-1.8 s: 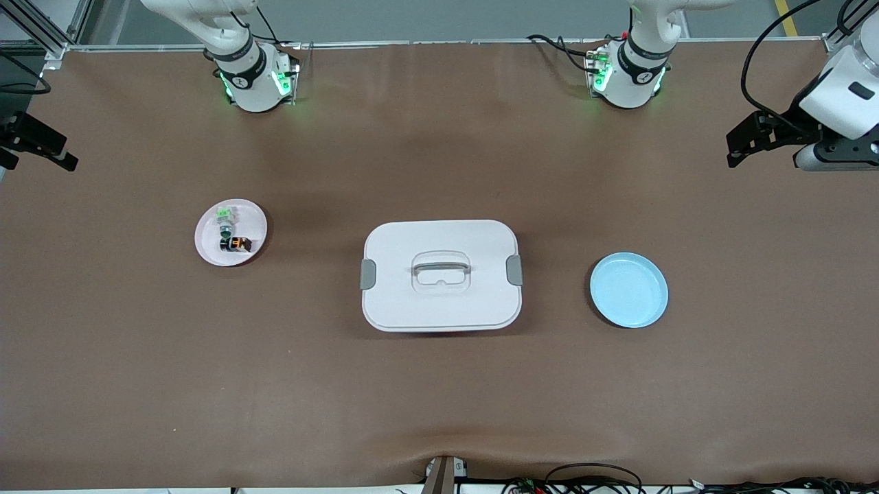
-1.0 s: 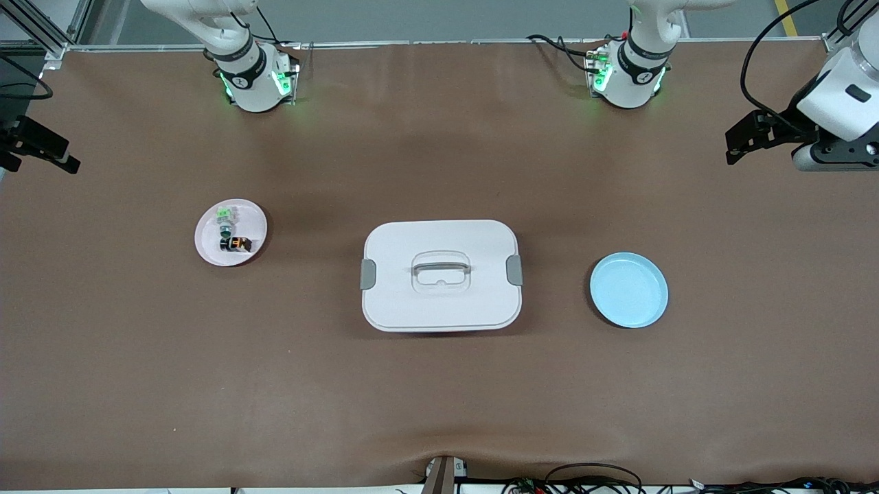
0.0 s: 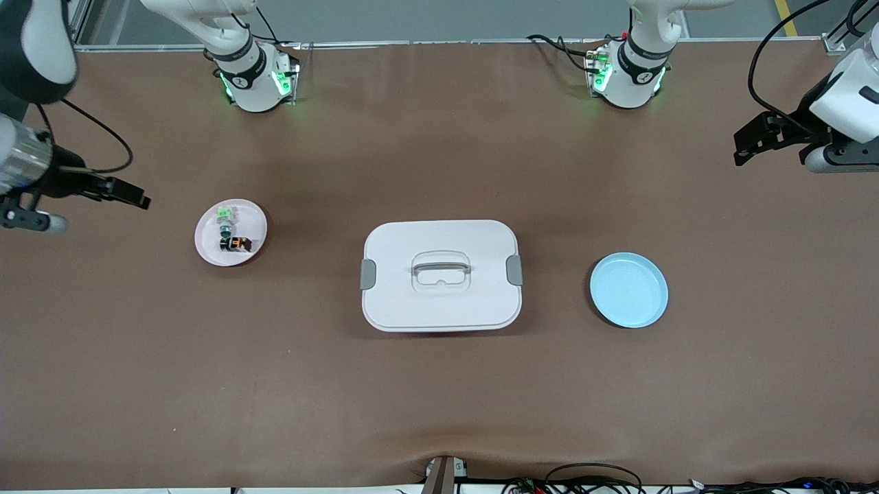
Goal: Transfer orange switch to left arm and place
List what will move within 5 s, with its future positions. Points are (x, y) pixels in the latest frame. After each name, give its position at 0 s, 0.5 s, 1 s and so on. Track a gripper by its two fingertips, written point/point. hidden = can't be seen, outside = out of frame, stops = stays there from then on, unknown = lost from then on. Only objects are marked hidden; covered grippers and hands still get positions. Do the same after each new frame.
orange and black switch: (236, 244) (236, 244) (236, 244) (236, 244) (236, 244) (236, 244) (236, 244) (236, 242) (239, 235) (276, 231) (366, 220)
robot's left gripper: (739, 161)/(798, 160) (740, 161)/(799, 160) (741, 159)/(801, 158) (740, 158)/(800, 157) (739, 157)/(800, 157) (735, 156)/(796, 157) (727, 155)/(788, 157) (725, 163)/(786, 164) (726, 164)/(787, 165) (725, 164)/(786, 165) (678, 152)/(735, 160)
robot's right gripper: (105, 198)/(148, 205) (167, 228)/(204, 234) (190, 236)/(225, 242) (211, 246)/(245, 251) (214, 244)/(247, 247) (216, 244)/(249, 247) (218, 244)/(251, 246) (224, 243)/(249, 245) (224, 232)/(247, 237) (270, 219)/(289, 237) (366, 197)/(378, 225)

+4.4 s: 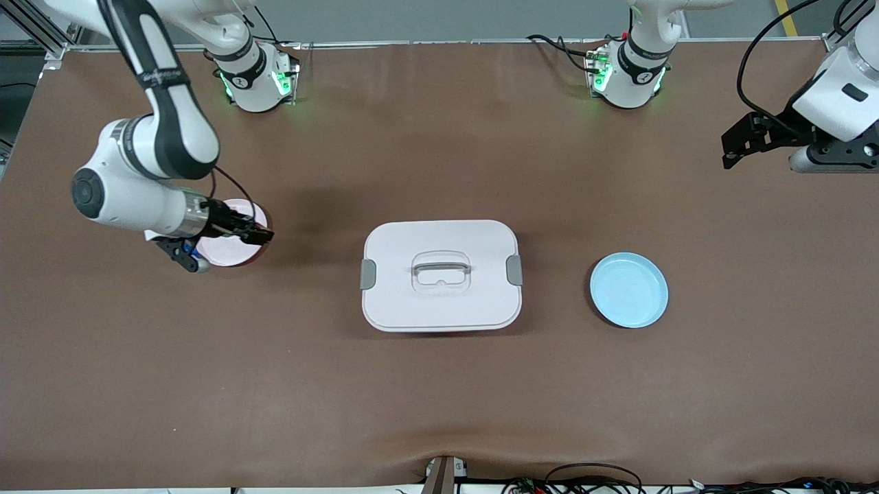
orange and black switch: (257, 233) (346, 222) (429, 213) (484, 211) (502, 212) (507, 210) (511, 210) (515, 210) (525, 218) (536, 226) (564, 234)
robot's left gripper: (727, 164)/(787, 165) (696, 156)/(754, 162) (600, 140)/(654, 151) (548, 147)/(595, 161) (536, 165)/(574, 180) (522, 174)/(552, 187) (502, 178)/(528, 190) (500, 188)/(515, 195) (500, 188)/(516, 195) (525, 206)/(542, 215) (554, 225)/(572, 234)
robot's right gripper: (253, 221)/(273, 235) (347, 201)/(361, 227) (434, 188)/(441, 221) (492, 186)/(495, 221) (507, 186)/(510, 221) (513, 183)/(515, 219) (518, 183)/(520, 219) (519, 182)/(521, 219) (520, 183)/(521, 219) (513, 180)/(516, 228) (432, 193)/(467, 222)

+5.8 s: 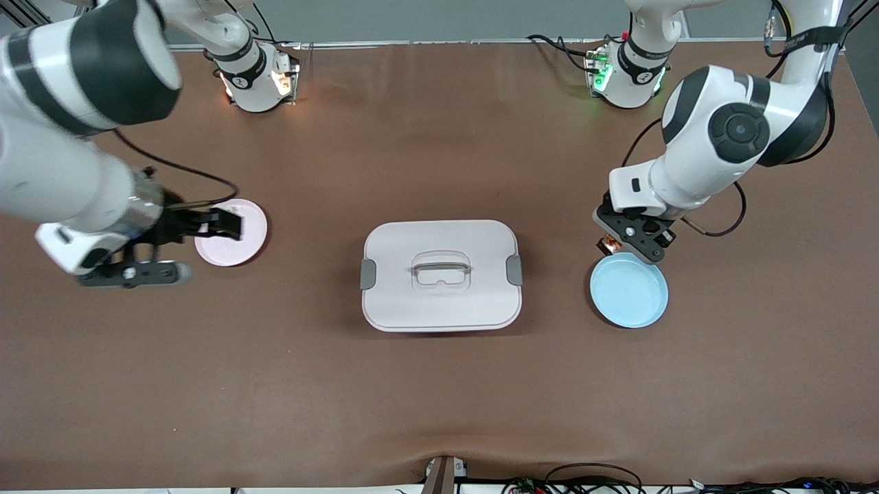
orange and black switch: (608, 246) (632, 270) (631, 281) stops
robot's left gripper: (610, 227)/(626, 241) (641, 257)/(651, 272) (639, 270)/(646, 286) (628, 274)/(633, 290) (634, 271)/(645, 300) (649, 277)/(677, 309) (672, 276)/(721, 293) (707, 270)/(763, 273) (734, 247)/(793, 245) (747, 204)/(807, 200) (750, 182)/(813, 178)
robot's right gripper: (185, 237)/(238, 234) (94, 228)/(146, 232) (62, 220)/(112, 224) (55, 218)/(105, 223) (31, 208)/(85, 214) outside/(47, 204) outside/(52, 204) (13, 177)/(69, 183) (16, 172)/(73, 177) (23, 168)/(80, 172) (14, 167)/(72, 171)

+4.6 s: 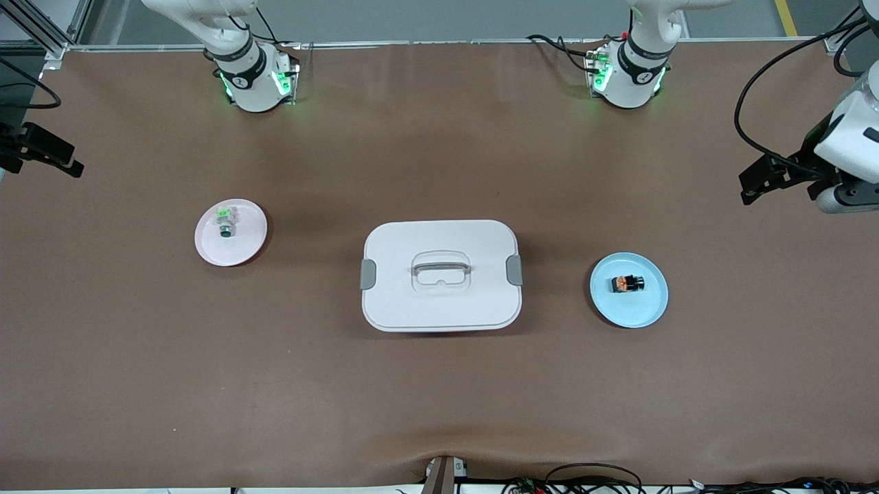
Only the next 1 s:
robot's left gripper: (746, 199)/(807, 195) (752, 176)/(814, 171) (745, 159)/(807, 155)
robot's right gripper: (23, 168)/(79, 172) (10, 166)/(68, 170) outside/(56, 165)

